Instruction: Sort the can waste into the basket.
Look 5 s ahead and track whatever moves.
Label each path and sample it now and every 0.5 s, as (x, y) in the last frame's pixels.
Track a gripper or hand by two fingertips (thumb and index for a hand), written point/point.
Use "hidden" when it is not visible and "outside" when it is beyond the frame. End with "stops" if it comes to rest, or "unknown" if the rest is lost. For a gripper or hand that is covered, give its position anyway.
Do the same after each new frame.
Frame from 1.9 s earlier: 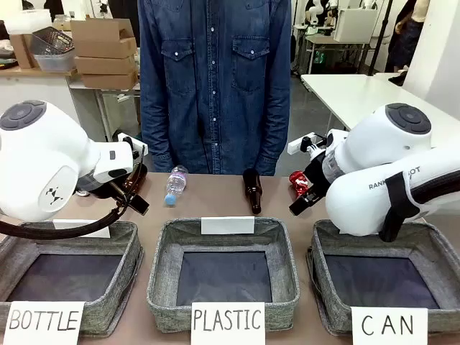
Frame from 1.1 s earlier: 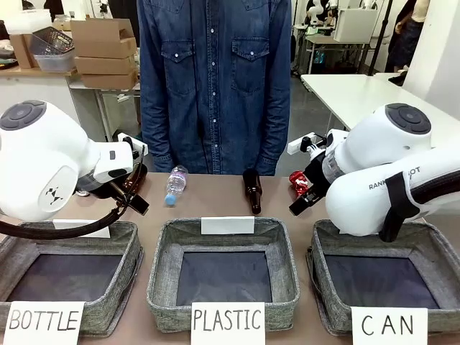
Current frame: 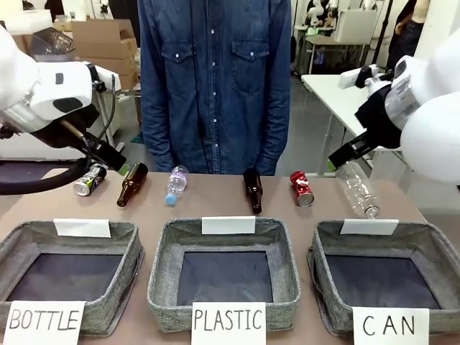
brown glass bottle: (253, 190) (253, 190) (244, 184) (236, 178) hidden hidden hidden (88, 136) (70, 278) (59, 278) (49, 278)
hand on the left: outside outside outside outside (175, 175)/(170, 184) (176, 58)/(174, 61) (170, 25)/(164, 28) (107, 152)/(72, 168) (86, 265)/(50, 287) outside outside
hand on the right: outside outside outside (222, 173)/(242, 181) (216, 43)/(228, 45) (212, 0)/(214, 0) (233, 35)/(231, 36) (265, 175)/(271, 179) (257, 174)/(262, 178) (251, 176)/(256, 181) (244, 178)/(249, 185)
robot's left gripper: (123, 171)/(94, 153) (60, 119)/(59, 121) (1, 109)/(24, 140) outside/(11, 128) outside/(14, 133) stops
robot's right gripper: (360, 150)/(330, 164) (391, 142)/(379, 129) (434, 139)/(451, 98) (429, 146)/(444, 108) (397, 154)/(395, 122) (422, 148)/(421, 116) (401, 149)/(387, 125) (333, 160)/(308, 147) (326, 170)/(300, 162) (313, 180)/(287, 178) (310, 188)/(284, 188)

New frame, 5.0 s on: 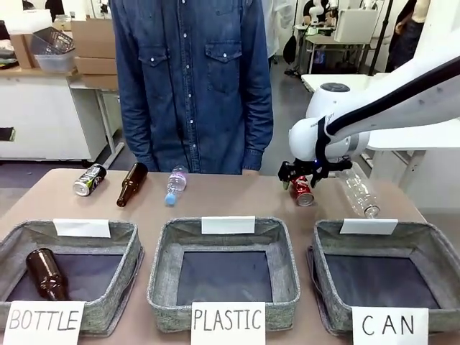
red can: (301, 188) (302, 189) (302, 189) (309, 183) (357, 182) (413, 213) (417, 229) (402, 246) (384, 264) (367, 282) (367, 282)
brown glass bottle: (49, 278) (45, 279) (41, 279) stops
brown glass bottle: (132, 184) (131, 185) (130, 186) (170, 83) hidden (103, 99) (88, 240) (82, 275) (80, 274) stops
hand on the left: outside outside (144, 183)/(121, 187) (183, 78)/(161, 75) outside (129, 121)/(95, 133) (105, 239)/(84, 252) outside outside outside outside
hand on the right: (244, 178)/(249, 185) (249, 178)/(254, 184) (253, 177)/(258, 184) (256, 177)/(260, 183) (257, 178)/(262, 184) (256, 177)/(261, 184) (255, 175)/(259, 180) (251, 175)/(255, 180) (246, 176)/(250, 182) (241, 177)/(246, 183) (248, 178)/(253, 184)
robot's right gripper: (310, 188)/(284, 188) (302, 191)/(294, 191) (304, 191)/(296, 191) (308, 189)/(297, 189) (363, 183)/(351, 183) (420, 225)/(410, 227) (427, 223)/(406, 226) (426, 223)/(406, 227) (406, 204)/(395, 196) (397, 154)/(415, 119) (398, 166)/(407, 136)

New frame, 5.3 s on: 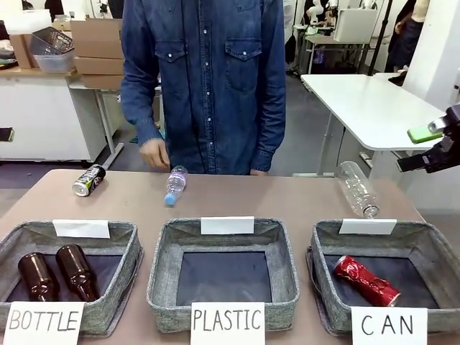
black and yellow can: (89, 180) (89, 180) (89, 180) (89, 180) (89, 180) (89, 180) (89, 180) (89, 180) (89, 180) (86, 179) (73, 172)
small plastic bottle with blue cap: (175, 185) (177, 169) (187, 93) (202, 172) (217, 251) (212, 272) stops
large clear plastic bottle: (357, 190) (357, 190) (357, 190) (357, 190) (357, 190) (357, 190) (357, 190) (357, 190) (357, 190) (357, 190) (321, 176)
hand on the left: (168, 165)/(161, 170) (193, 166)/(171, 175) (201, 106)/(178, 115) (212, 173)/(201, 185) (223, 240)/(225, 254) (209, 187)/(205, 199) outside outside outside outside (178, 179)/(174, 187)
hand on the right: (252, 178)/(257, 184) (253, 178)/(258, 184) (255, 179)/(259, 185) (258, 176)/(262, 181) (261, 174)/(265, 178) (260, 175)/(265, 179) (258, 175)/(262, 180) (256, 175)/(260, 180) (253, 175)/(257, 180) (308, 175)/(328, 171) (304, 167)/(334, 163)
robot's left gripper: outside/(12, 133) outside/(12, 133) outside outside (38, 142)/(7, 142) (79, 169)/(53, 165) (83, 172)/(57, 168) (100, 181)/(77, 178) (97, 185)/(83, 184) (93, 185)/(85, 184) (89, 180)/(79, 179)

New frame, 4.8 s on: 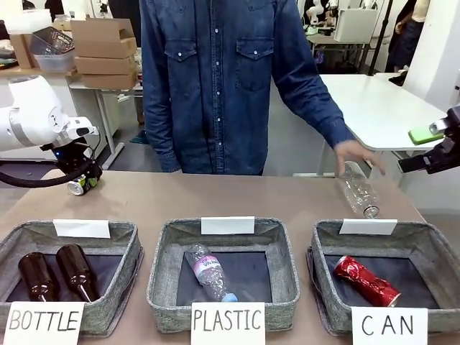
black and yellow can: (85, 179) (52, 166) (16, 173) (23, 173) (30, 173) (33, 171) (134, 184) (298, 232) (364, 230) (357, 256) (351, 283)
small plastic bottle with blue cap: (210, 274) (210, 274) (209, 274) (203, 273) (198, 272) (190, 268) stops
large clear plastic bottle: (357, 190) (285, 163) hidden hidden (234, 266) (231, 271) stops
hand on the left: (180, 180)/(175, 188) (177, 178)/(172, 186) outside outside (170, 178)/(165, 186) outside outside outside outside outside outside
hand on the right: (341, 175)/(371, 165) (258, 128)/(284, 128) (225, 19)/(237, 22) (226, 116)/(248, 131) (228, 212)/(259, 240) (243, 175)/(255, 188) (251, 173)/(255, 178) outside outside outside outside
robot's left gripper: (93, 185)/(83, 183) (66, 168)/(56, 166) (31, 180)/(21, 177) (47, 174)/(38, 171) (48, 179)/(39, 176) (49, 177)/(39, 175) (156, 188)/(153, 179) (326, 255)/(323, 239) (373, 241)/(369, 225) (367, 238)/(357, 209) (370, 238)/(358, 206)
robot's right gripper: (400, 167)/(410, 137) (400, 166)/(410, 137) (400, 167)/(410, 137) (400, 167)/(410, 137) (400, 167)/(410, 137) (400, 167)/(410, 137) outside outside outside stops

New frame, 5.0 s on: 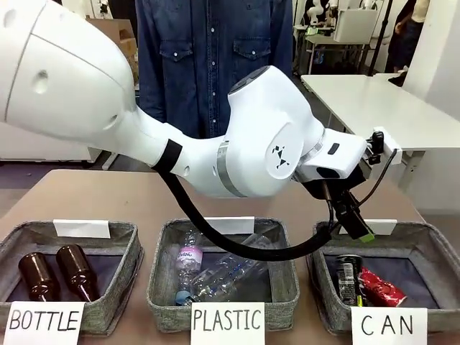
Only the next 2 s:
robot's left gripper: (370, 238)/(358, 206) (353, 226)/(339, 198) (227, 151)/(210, 142) (77, 128)/(65, 148) (17, 75)/(37, 115)
robot's right gripper: outside outside outside (339, 98)/(342, 61) (328, 107)/(325, 65)

